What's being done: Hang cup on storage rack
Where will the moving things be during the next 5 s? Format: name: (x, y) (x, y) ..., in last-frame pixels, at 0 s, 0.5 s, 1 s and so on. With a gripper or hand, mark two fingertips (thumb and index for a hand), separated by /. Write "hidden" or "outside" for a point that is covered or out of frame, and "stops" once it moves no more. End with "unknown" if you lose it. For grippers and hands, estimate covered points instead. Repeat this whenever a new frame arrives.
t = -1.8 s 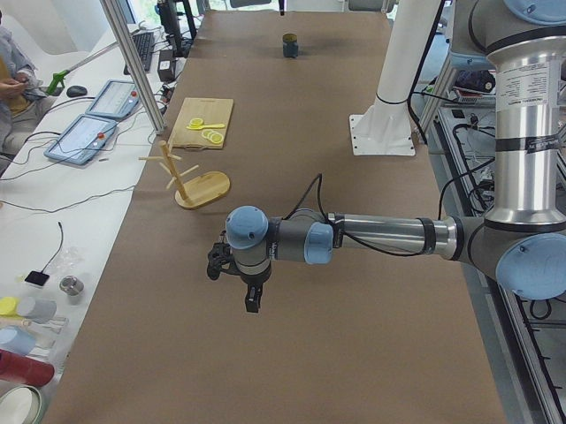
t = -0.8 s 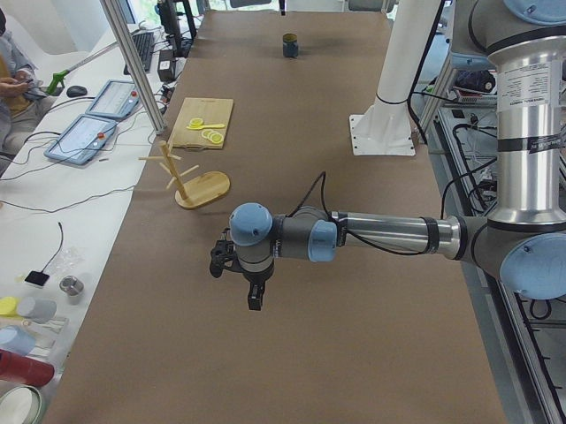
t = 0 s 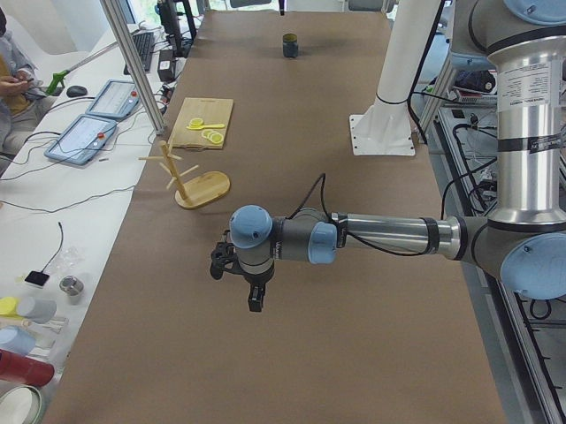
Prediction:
dark blue mug with yellow interior: (290, 46) (290, 46) (290, 46) (290, 46) (290, 46) (287, 47) (283, 49) (281, 59) (283, 85) (286, 104) (287, 115)
robot's left gripper: (259, 305)/(265, 274) (258, 304)/(264, 273) (258, 304)/(264, 273) (258, 305)/(263, 274) (257, 304)/(263, 273) (257, 303)/(263, 273) (256, 302)/(262, 271) (249, 299)/(258, 269) (245, 295)/(255, 266) (237, 283)/(253, 257) (241, 272)/(258, 248)
robot's right gripper: (284, 19)/(284, 12) (283, 18)/(283, 12) (284, 25)/(283, 20) (285, 36)/(283, 30) (288, 41)/(286, 36) (289, 43)/(288, 41) (286, 42)/(286, 42) (278, 53)/(278, 53) (278, 80)/(277, 79) (282, 99)/(282, 99) (281, 109)/(281, 109)

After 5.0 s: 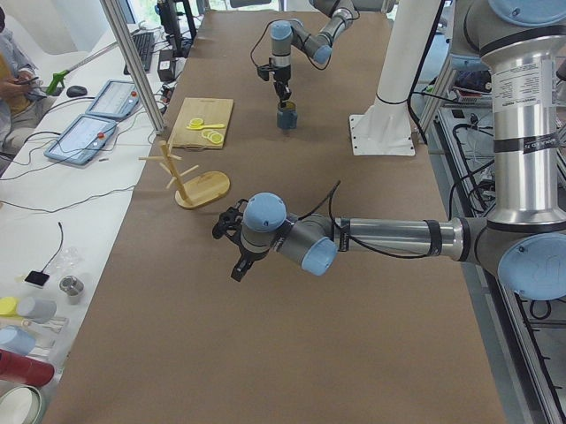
robot's left gripper: (241, 273)/(258, 249) (237, 239)/(257, 220) (235, 192)/(257, 176) (239, 148)/(260, 136) (262, 130)/(281, 120) (279, 132)/(297, 123) (284, 134)/(301, 126) stops
robot's right gripper: (281, 109)/(281, 109) (283, 113)/(283, 113) (284, 114)/(281, 111) (275, 94)/(269, 88) (267, 72)/(263, 67) (267, 62)/(262, 56) stops

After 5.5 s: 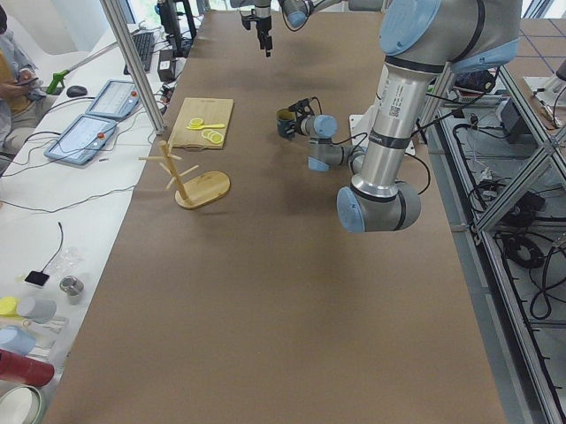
dark blue mug with yellow interior: (286, 123) (286, 114) (276, 111) (260, 110) (244, 110) (231, 110) (219, 110) (208, 110) (196, 112) (188, 114) (181, 116)
human hand on the left: (20, 85)/(27, 88) (20, 85)/(27, 88) (20, 85)/(27, 88) (20, 85)/(27, 88) (20, 85)/(27, 88) (20, 85)/(27, 88) (20, 85)/(27, 88) (20, 85)/(27, 88) (20, 85)/(27, 88) (15, 69)/(21, 69) (8, 46)/(12, 43)
robot's left gripper: (288, 128)/(294, 125) (289, 123)/(293, 120) (289, 109)/(292, 106) (277, 107)/(279, 103) (258, 109)/(259, 104) (233, 123)/(232, 117) (219, 122)/(217, 117) (217, 115)/(214, 111) (206, 116)/(203, 112) (196, 119)/(192, 116) (190, 120)/(186, 117)
robot's right gripper: (268, 59)/(263, 52) (268, 59)/(263, 52) (268, 57)/(263, 50) (267, 44)/(264, 37) (268, 34)/(266, 27) (270, 31)/(268, 24) (269, 30)/(267, 24) stops

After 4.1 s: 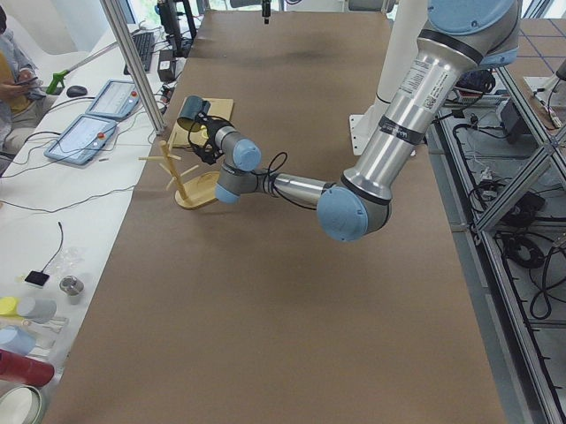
dark blue mug with yellow interior: (193, 113) (186, 115) (179, 116) (178, 122) (178, 128) (178, 133) (179, 138) stops
human hand on the left: (20, 85)/(27, 88) (13, 62)/(18, 62) (6, 39)/(9, 35) (4, 34)/(7, 29) (4, 34)/(6, 28) (9, 51)/(14, 48) (16, 70)/(23, 72) (20, 83)/(28, 87) stops
robot's left gripper: (203, 118)/(199, 114) (194, 119)/(189, 116) (189, 121)/(185, 118) (187, 125)/(183, 123) (188, 132)/(184, 130) (189, 137)/(184, 135) (189, 142)/(185, 140) (190, 146)/(186, 144) (192, 147)/(186, 144) (201, 154)/(183, 145) (214, 157)/(197, 145)

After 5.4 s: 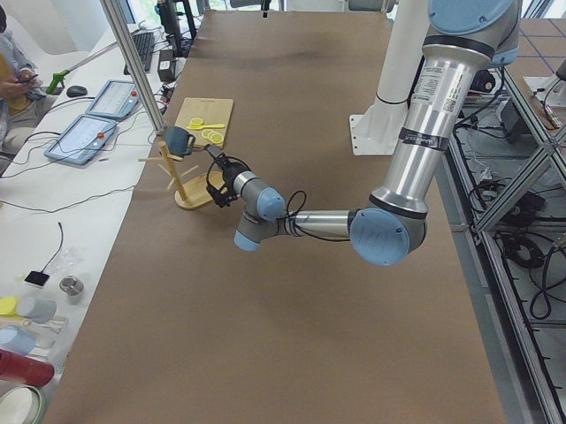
robot's left gripper: (219, 164)/(207, 147) (217, 180)/(216, 157) (210, 200)/(216, 174) (186, 216)/(199, 189) (173, 245)/(186, 219) (180, 269)/(189, 240) (192, 290)/(200, 259) (212, 293)/(220, 263) (223, 287)/(230, 257) (234, 286)/(241, 257) (253, 298)/(259, 268)
robot's right gripper: (266, 20)/(264, 14) (266, 18)/(264, 11) (270, 17)/(270, 10) (273, 15)/(273, 8) (275, 17)/(274, 9) stops

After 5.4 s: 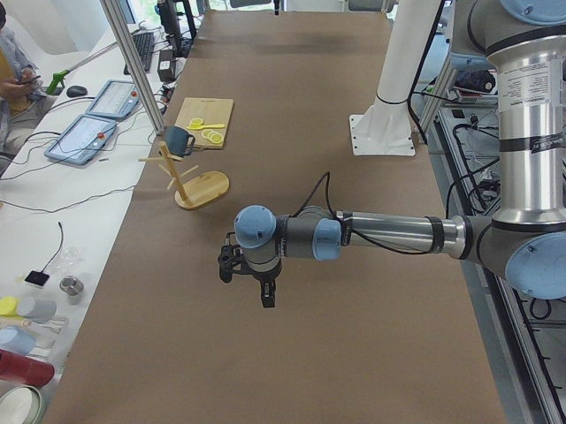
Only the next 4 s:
robot's left gripper: (271, 301)/(271, 270) (278, 304)/(277, 273) (276, 305)/(275, 274) (267, 314)/(268, 282) (265, 310)/(266, 279) (266, 306)/(267, 274) (260, 306)/(262, 275) (260, 307)/(261, 276) (259, 311)/(259, 279)

